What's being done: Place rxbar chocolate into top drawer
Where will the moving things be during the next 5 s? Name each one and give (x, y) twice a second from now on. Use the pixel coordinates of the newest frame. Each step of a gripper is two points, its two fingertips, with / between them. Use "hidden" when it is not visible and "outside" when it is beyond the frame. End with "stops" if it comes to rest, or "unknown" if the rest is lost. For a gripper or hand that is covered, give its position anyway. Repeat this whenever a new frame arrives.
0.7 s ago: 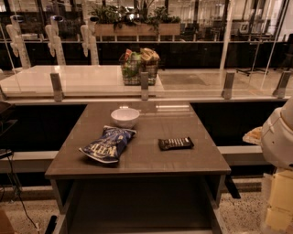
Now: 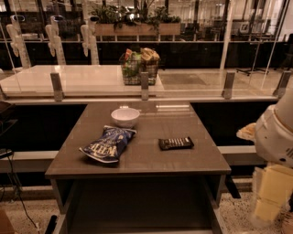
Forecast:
robot gripper: (261, 223)/(238, 134) (241, 203)/(228, 127) (226, 185)/(218, 119) (212, 166)/(209, 112) (207, 159)/(205, 110) (193, 157)/(196, 111) (183, 156)/(192, 114) (176, 154)/(189, 117) (171, 152)/(186, 121) (167, 152)/(183, 125) (168, 156)/(184, 131)

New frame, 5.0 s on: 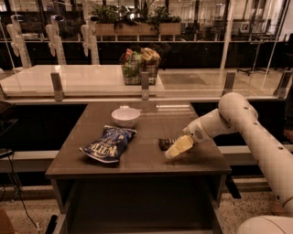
black chocolate RXBAR: (176, 144) (175, 144) (168, 146) (165, 144) (163, 143) (160, 152) (154, 176) (148, 202) (144, 218) (141, 226) (138, 232)
robot gripper: (168, 156)/(184, 131) (171, 155)/(183, 135) (174, 152)/(176, 142) (170, 150)/(172, 139) (169, 149)/(171, 138) (168, 159)/(169, 146) (162, 185)/(164, 169) (156, 212)/(158, 194) (151, 227)/(154, 210) (147, 232)/(151, 218) (143, 232)/(146, 227)

